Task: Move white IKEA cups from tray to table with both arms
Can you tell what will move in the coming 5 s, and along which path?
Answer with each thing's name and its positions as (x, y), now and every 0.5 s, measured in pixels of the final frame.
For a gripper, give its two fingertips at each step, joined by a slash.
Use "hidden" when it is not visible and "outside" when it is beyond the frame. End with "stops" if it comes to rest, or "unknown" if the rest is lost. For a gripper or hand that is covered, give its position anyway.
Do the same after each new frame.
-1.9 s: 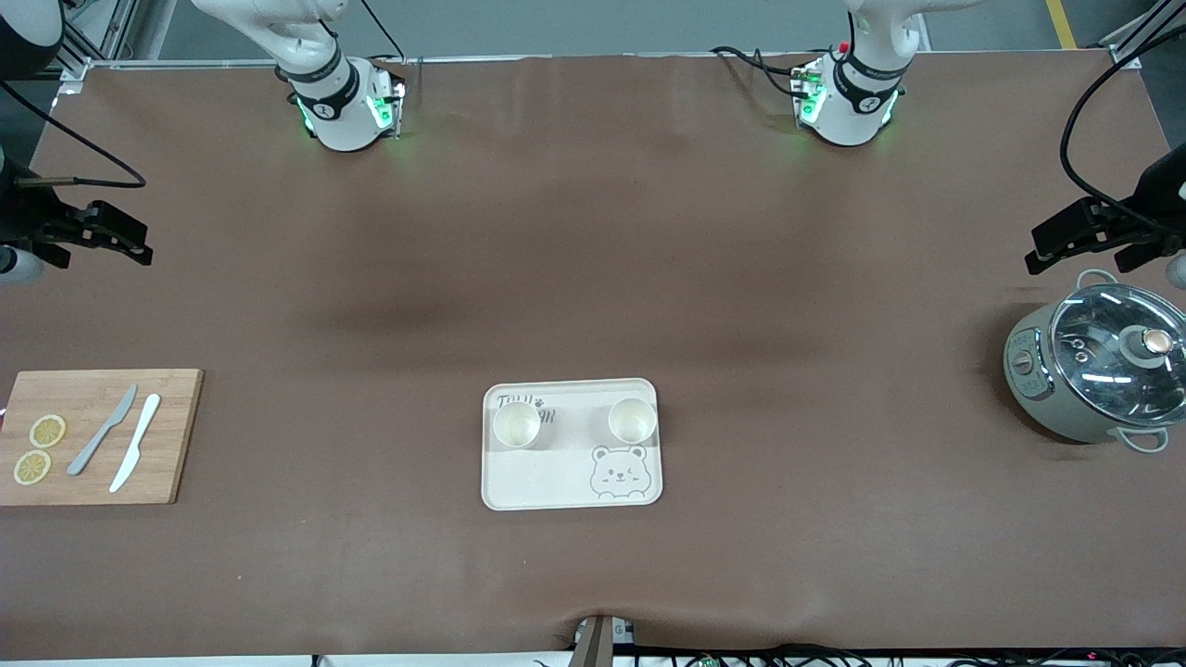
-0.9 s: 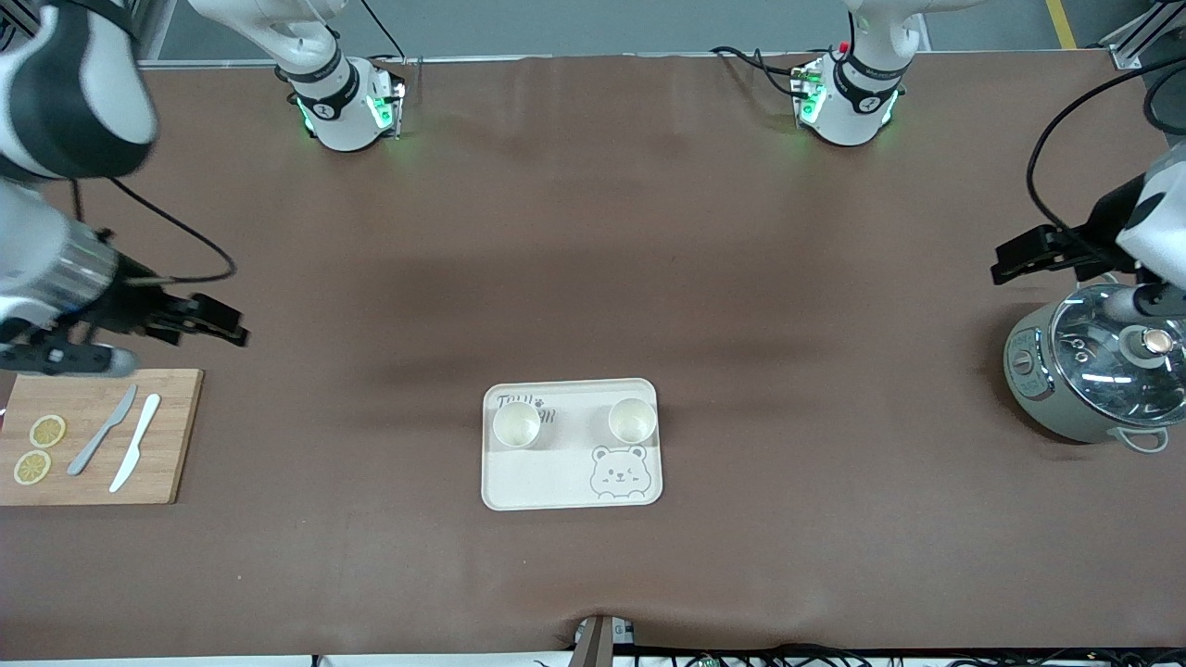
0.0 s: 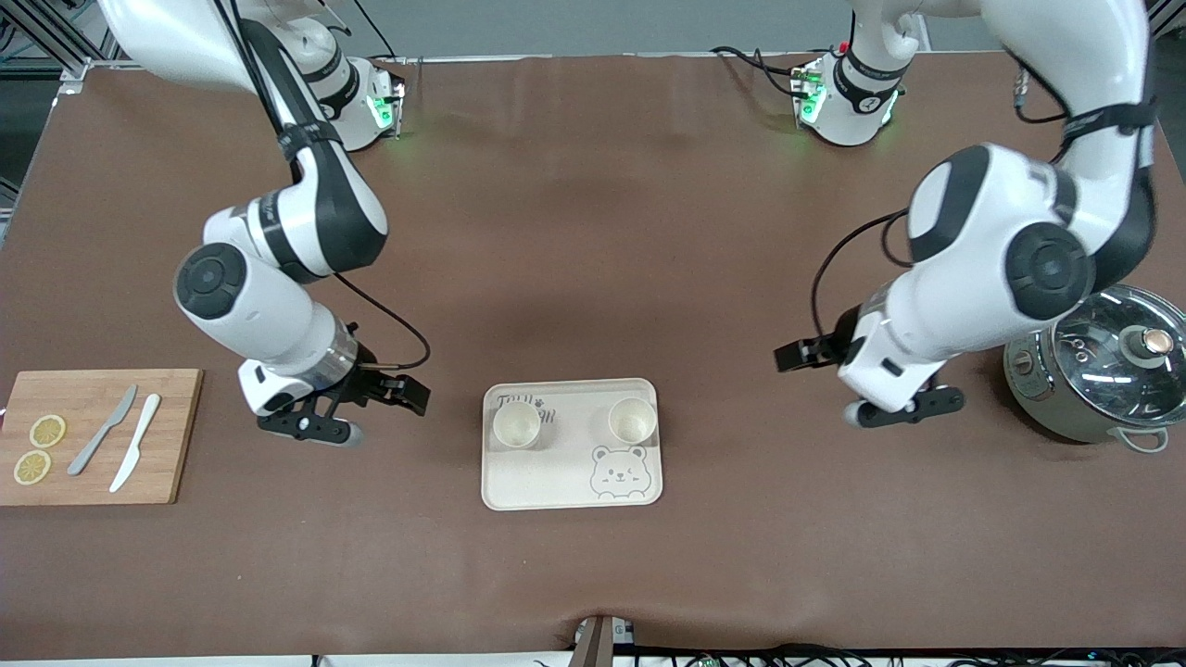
white cup: (517, 424) (517, 424) (517, 424) (517, 424) (517, 424) (514, 426) (511, 428) (504, 430) (412, 439) (323, 447) (276, 452)
white cup: (632, 419) (632, 419) (632, 419) (632, 419) (632, 419) (633, 423) (634, 429) (637, 434) (676, 442) (722, 450) (790, 456)
robot's left gripper: (781, 366)/(841, 356) (705, 402)/(760, 389) (667, 412)/(719, 399) (644, 428)/(692, 412) (634, 432)/(679, 416) (634, 431)/(666, 419) (639, 425)/(650, 421) (650, 431)/(652, 431) (680, 436)/(681, 436) (738, 446)/(740, 446) (808, 447)/(809, 446)
robot's right gripper: (369, 401)/(423, 409) (425, 405)/(477, 413) (465, 413)/(514, 420) (464, 418)/(512, 423) (467, 420)/(515, 426) (484, 424)/(506, 426) (493, 427)/(494, 427) (496, 433)/(498, 433) (436, 434)/(438, 434) (298, 452)/(299, 452) (258, 454)/(260, 453)

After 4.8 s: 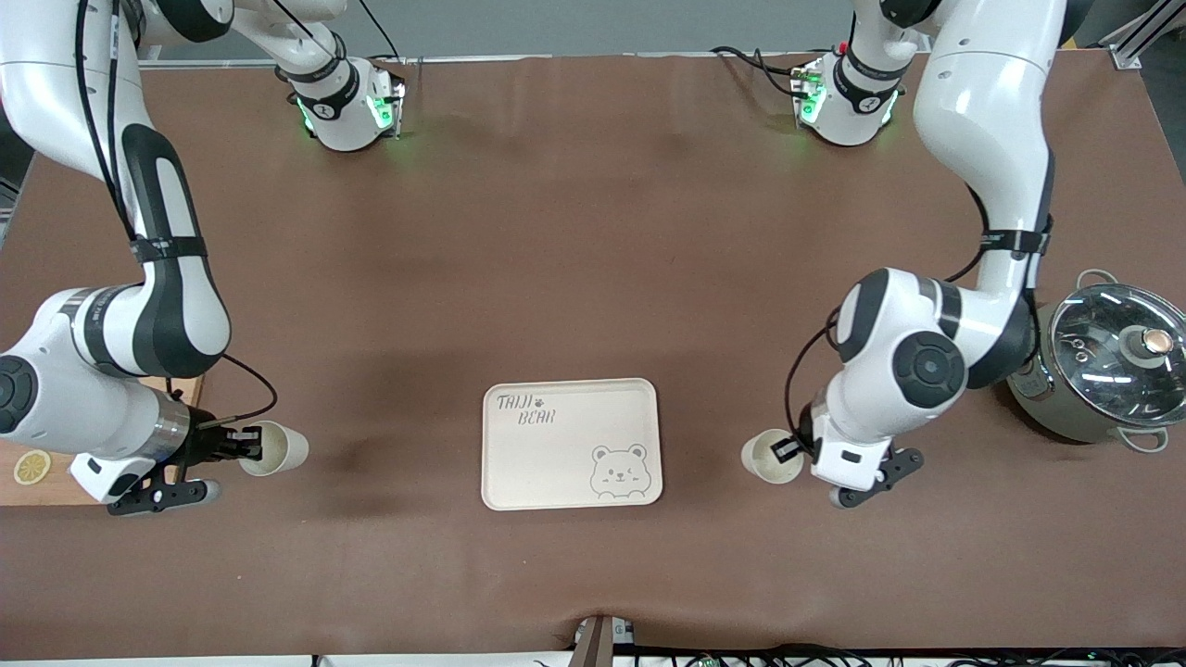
white cup: (274, 448) (279, 460) (288, 470) stops
white cup: (773, 456) (823, 456) (876, 456) (907, 455) stops
robot's left gripper: (789, 449)/(790, 448) (839, 448)/(841, 447) (907, 448)/(908, 447) (929, 455)/(930, 455) (923, 458)/(934, 454) (911, 467)/(956, 447) (930, 469)/(982, 449) (943, 446)/(1003, 427) (971, 400)/(1041, 384) (1047, 343)/(1120, 330) (1060, 292)/(1137, 280)
robot's right gripper: (256, 454)/(258, 454) (261, 464)/(263, 463) (273, 480)/(274, 480) (277, 484)/(278, 483) (267, 486)/(287, 482) (245, 488)/(295, 478) (238, 491)/(289, 480) (196, 478)/(252, 464) (147, 449)/(210, 433) (60, 330)/(135, 314) (11, 188)/(94, 176)

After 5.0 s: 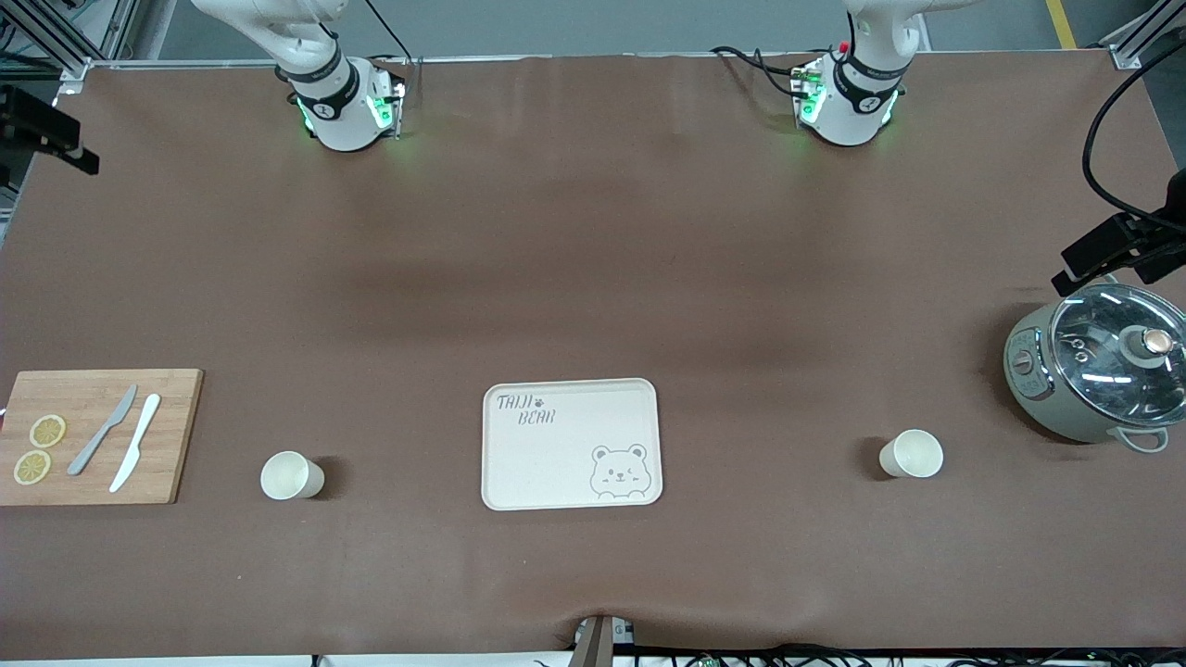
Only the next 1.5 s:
robot's right gripper: (13, 180)/(97, 169) (57, 151)/(135, 142) (62, 146)/(140, 137) (67, 147)/(144, 139)

